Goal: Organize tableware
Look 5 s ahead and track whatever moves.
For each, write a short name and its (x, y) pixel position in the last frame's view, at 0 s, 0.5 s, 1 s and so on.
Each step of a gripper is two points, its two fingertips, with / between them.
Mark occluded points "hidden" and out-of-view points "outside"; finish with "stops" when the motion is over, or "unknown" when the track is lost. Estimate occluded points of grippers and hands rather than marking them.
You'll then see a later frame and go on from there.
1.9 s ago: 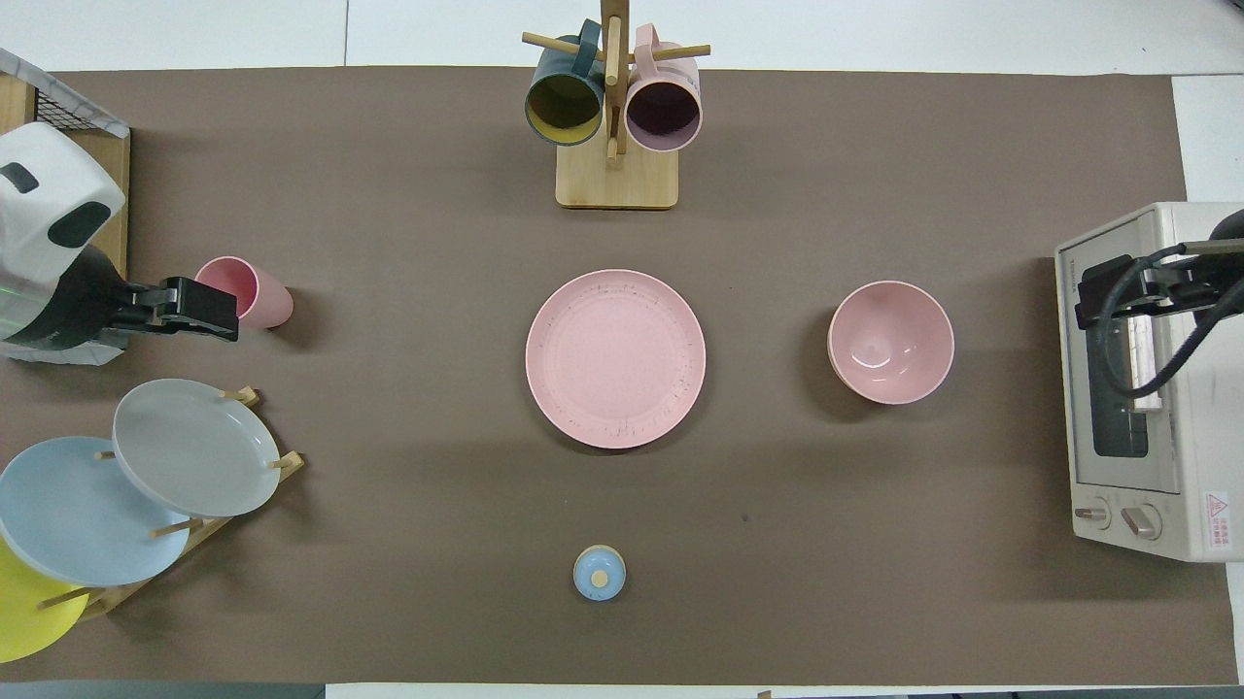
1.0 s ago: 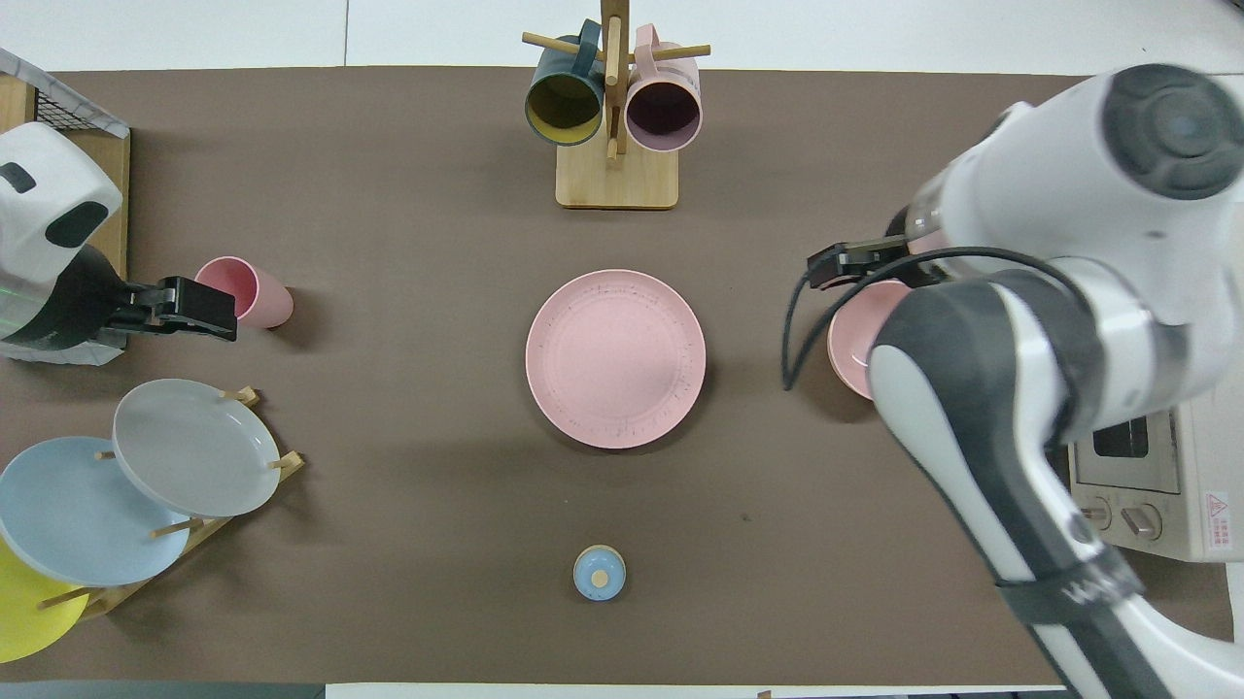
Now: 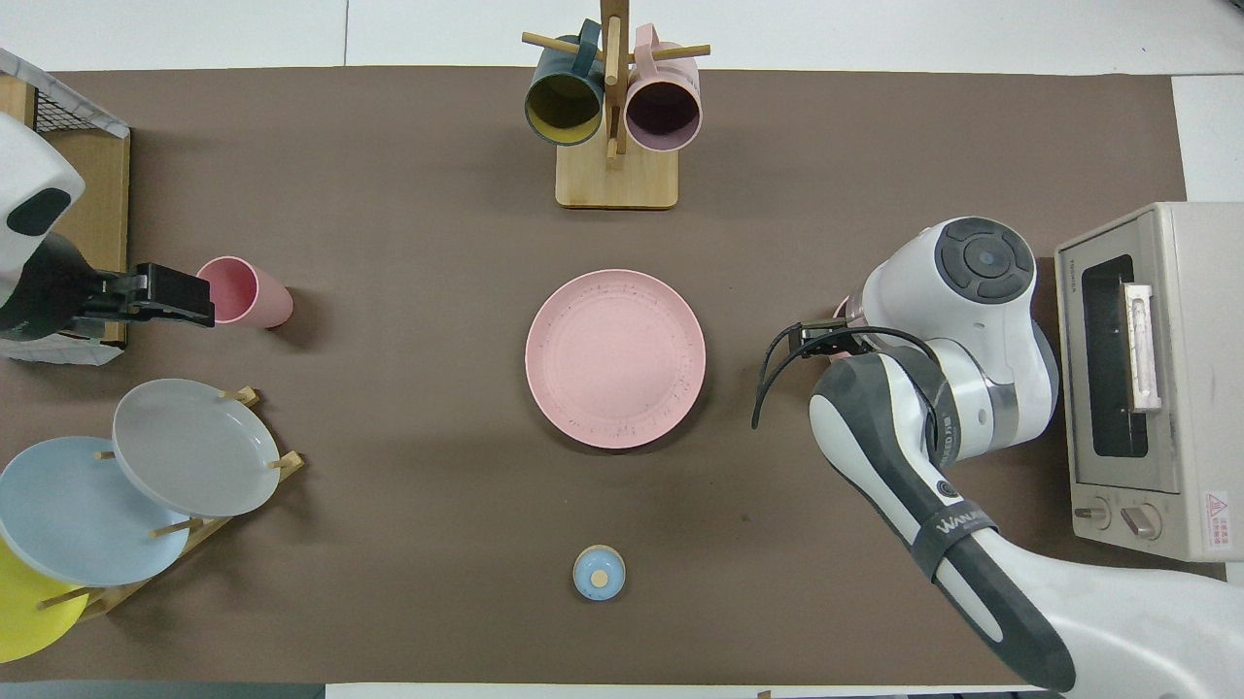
pink bowl: hidden hidden hidden (655, 338) (619, 345) stops
pink cup: (243, 293) (243, 293) (243, 293) (243, 293) (243, 293) (243, 293) (243, 293) (243, 293) (243, 293) (233, 284) (242, 263)
robot's left gripper: (200, 312)/(95, 322) (200, 311)/(96, 321) (200, 310)/(96, 320) (197, 273)/(101, 286) (243, 253)/(162, 265) (271, 268)/(195, 279) (278, 268)/(204, 280) (285, 277)/(217, 288) (277, 284)/(236, 291) (255, 282)/(252, 282) (255, 246)/(251, 247)
robot's right gripper: (862, 346)/(802, 348) (814, 344)/(809, 345) (635, 341)/(633, 341) (556, 344)/(554, 344) (560, 352)/(554, 352) (643, 310)/(575, 313) (965, 257)/(869, 251) (1144, 330)/(1036, 328) (1153, 346)/(1050, 341) (1158, 340)/(1055, 337) (1181, 338)/(1079, 333)

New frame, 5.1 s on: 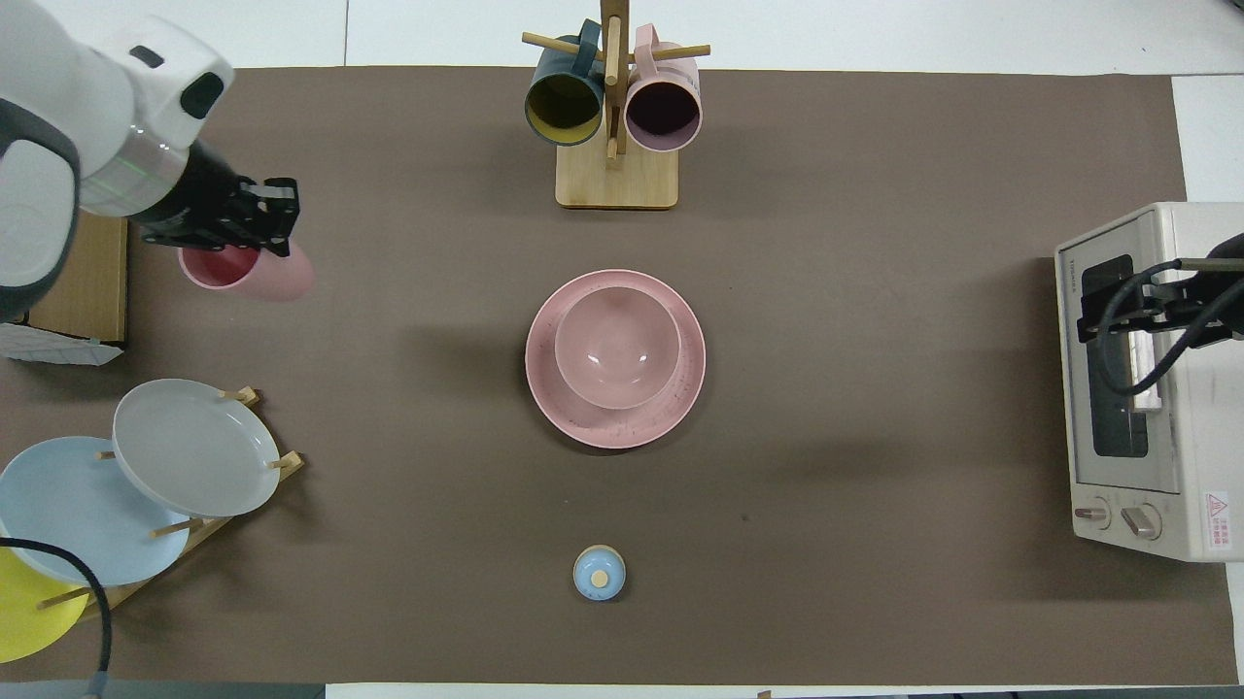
pink cup: (245, 258) (453, 287) hidden hidden hidden hidden hidden (618, 338) stops
robot's left gripper: (291, 242)/(288, 243) (561, 293)/(558, 294) (633, 313)/(630, 314) (635, 317)/(632, 318) (635, 317)/(632, 318) (634, 318)/(631, 320) (650, 301)/(597, 324) (498, 242)/(411, 280) (231, 258)/(127, 276) (199, 294)/(93, 308) (209, 312)/(102, 325)

